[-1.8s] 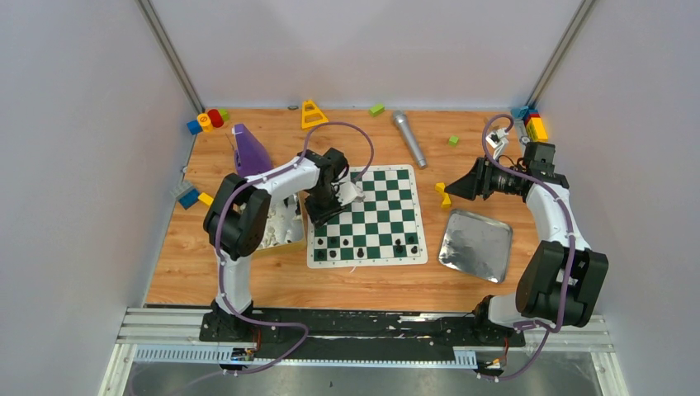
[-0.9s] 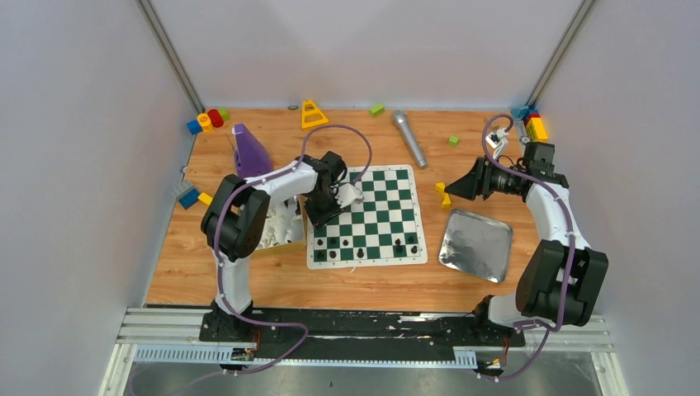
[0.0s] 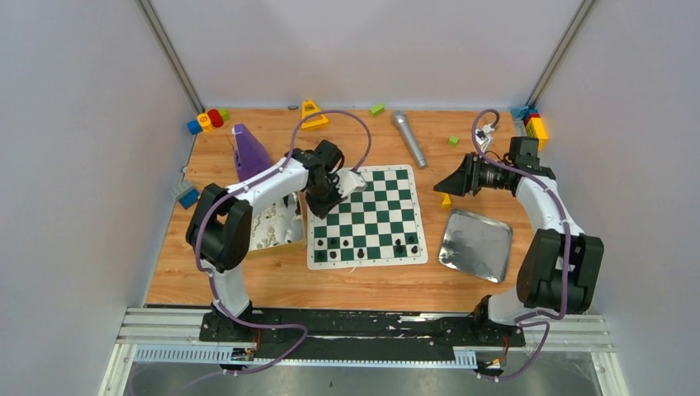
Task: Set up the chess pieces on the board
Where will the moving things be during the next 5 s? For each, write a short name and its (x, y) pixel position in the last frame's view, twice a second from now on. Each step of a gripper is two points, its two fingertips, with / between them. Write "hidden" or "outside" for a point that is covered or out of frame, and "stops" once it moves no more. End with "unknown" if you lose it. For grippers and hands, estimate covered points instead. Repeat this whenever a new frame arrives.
black chess pawn: hidden hidden hidden hidden hidden hidden (372, 236) (364, 240) (357, 238) stops
robot's left gripper: (324, 217)/(324, 217) (361, 210)/(361, 210) (368, 206)/(368, 206) (368, 206)/(368, 206) (366, 208)/(366, 208) (365, 201)/(367, 209) (360, 191)/(364, 203) (325, 184)/(333, 197) (300, 181)/(312, 197) (281, 182)/(296, 197) (279, 183)/(294, 198)
robot's right gripper: (434, 187)/(438, 185) (389, 194)/(391, 194) (372, 201)/(373, 203) (369, 202)/(370, 203) (367, 203)/(367, 203) (370, 201)/(370, 201) (376, 200)/(377, 201) (370, 219)/(375, 216) (361, 234)/(368, 227) (355, 232)/(361, 224) (353, 239)/(358, 230)

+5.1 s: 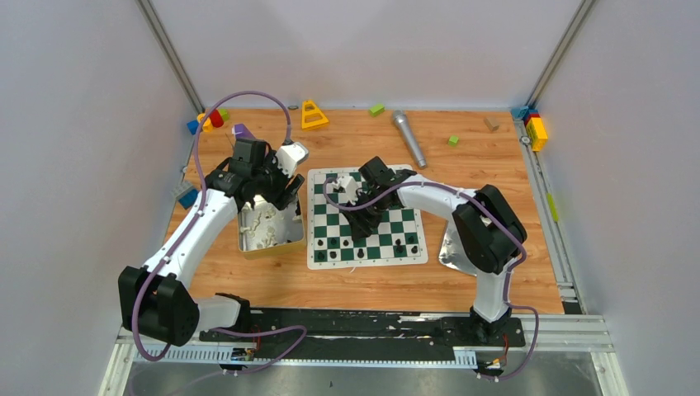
robot's left gripper: (279, 183)/(294, 198) (281, 185)/(296, 200) (318, 204)/(327, 220) (349, 227)/(356, 240) (352, 231)/(358, 240) (355, 236)/(359, 244) (355, 238)/(358, 243) (357, 236)/(358, 239) (374, 211)/(375, 213) stops
robot's right gripper: (353, 239)/(358, 231) (354, 240)/(358, 233) (381, 208)/(386, 203) (412, 191)/(419, 188) (411, 196)/(417, 193) (411, 196)/(417, 193) (411, 196)/(417, 193) (408, 195)/(414, 191) (399, 190)/(403, 189) (383, 198)/(385, 197) (378, 206)/(379, 206)

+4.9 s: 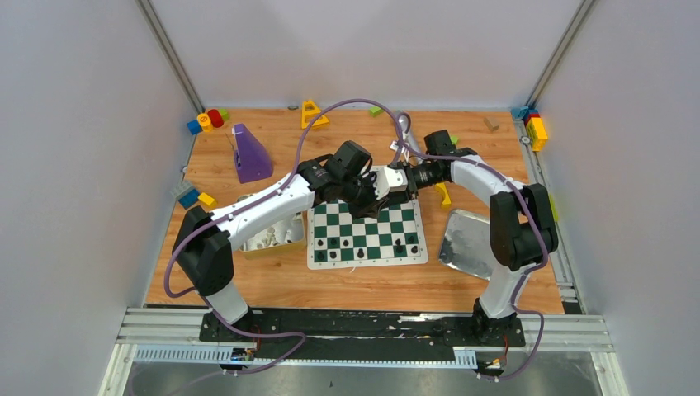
robot's left gripper: (378, 213)/(378, 216) (377, 213)/(378, 216) (377, 213)/(377, 216) (375, 208)/(378, 221) (336, 176)/(349, 201) (288, 164)/(309, 184) (283, 165)/(305, 183) (283, 166)/(305, 183) (282, 165)/(304, 183) (270, 173)/(293, 192) (249, 195)/(272, 207)
robot's right gripper: (378, 206)/(379, 206) (377, 210)/(377, 209) (376, 209)/(376, 209) (375, 209)/(375, 209) (388, 211)/(389, 211) (382, 227)/(382, 226) (385, 238)/(385, 237) (384, 239)/(385, 238) (384, 241)/(385, 239) (379, 244)/(388, 226) (379, 218)/(390, 203)

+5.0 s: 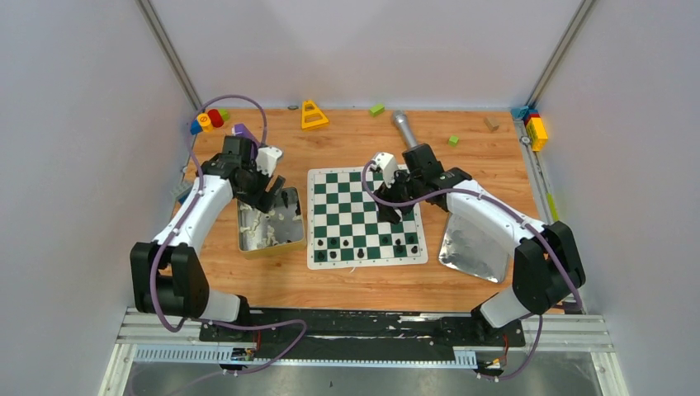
tall black chess piece: (297, 210) (297, 210) (297, 210) (297, 210) (297, 210) (297, 210) (297, 210) (296, 207) (302, 191) (337, 197) (337, 198)
robot's left gripper: (249, 195)/(272, 208) (276, 199)/(288, 207) (286, 202)/(296, 206) (291, 203)/(300, 204) (292, 206)/(300, 207) (291, 207)/(299, 208) (291, 208)/(296, 209) (289, 208)/(293, 210) (298, 192)/(302, 195) (333, 199)/(335, 203) (334, 200)/(336, 204)
robot's right gripper: (379, 218)/(390, 203) (383, 217)/(393, 203) (384, 218)/(394, 204) (384, 218)/(394, 204) (384, 219)/(394, 205) (384, 219)/(394, 206) (384, 219)/(394, 206) (381, 218)/(389, 205) (358, 196)/(365, 185) (345, 194)/(349, 188) (342, 199)/(344, 196)

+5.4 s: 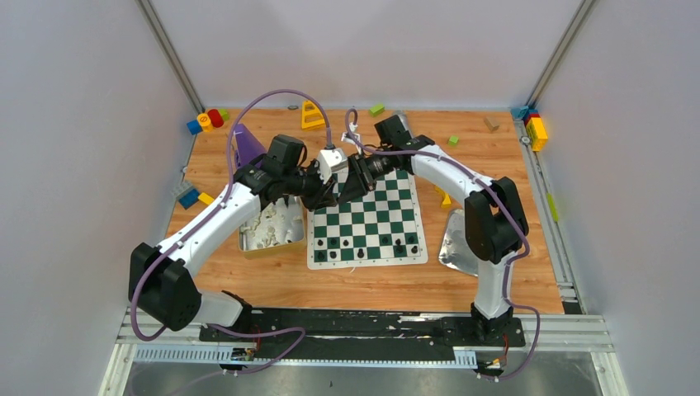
tall black chess piece: (338, 199) (338, 199) (341, 198) (347, 196) (356, 194) (369, 224) (376, 242) (373, 248) stops
robot's left gripper: (334, 199)/(337, 203) (335, 200)/(337, 204) (335, 200)/(337, 204) (334, 200)/(337, 205) (327, 189)/(341, 213) (288, 174)/(309, 191) (258, 171)/(283, 182) (254, 169)/(281, 181) (253, 168)/(280, 180) (253, 168)/(280, 180) (251, 177)/(277, 191)
robot's right gripper: (339, 202)/(340, 200) (338, 199)/(339, 198) (338, 199)/(339, 198) (339, 200)/(339, 199) (360, 192)/(361, 191) (375, 225)/(377, 222) (377, 244)/(378, 241) (375, 250)/(376, 247) (374, 252)/(375, 249) (373, 255)/(375, 247) (369, 234)/(376, 217)

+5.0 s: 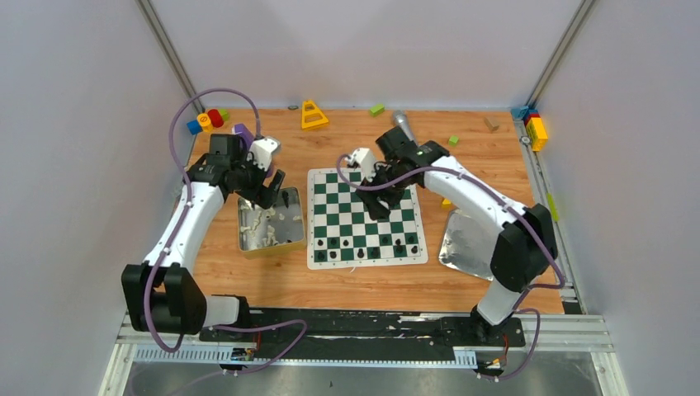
black chess piece: (285, 200) (285, 200) (285, 200) (285, 200) hidden hidden (284, 197) (283, 193) (323, 190) (343, 201) (343, 201)
robot's left gripper: (252, 184)/(276, 199) (256, 205)/(278, 217) (267, 197)/(284, 204) (277, 201)/(289, 203) (279, 203)/(290, 204) (281, 199)/(290, 199) (285, 198)/(287, 198) (285, 195)/(286, 195) (321, 192)/(322, 193) (341, 203)/(341, 205) (340, 202)/(341, 204)
robot's right gripper: (372, 219)/(380, 203) (384, 210)/(393, 198) (384, 208)/(393, 196) (385, 209)/(394, 198) (386, 211)/(394, 201) (385, 214)/(393, 204) (383, 216)/(391, 205) (380, 208)/(388, 197) (357, 185)/(363, 178) (347, 193)/(350, 189) (344, 198)/(346, 195)

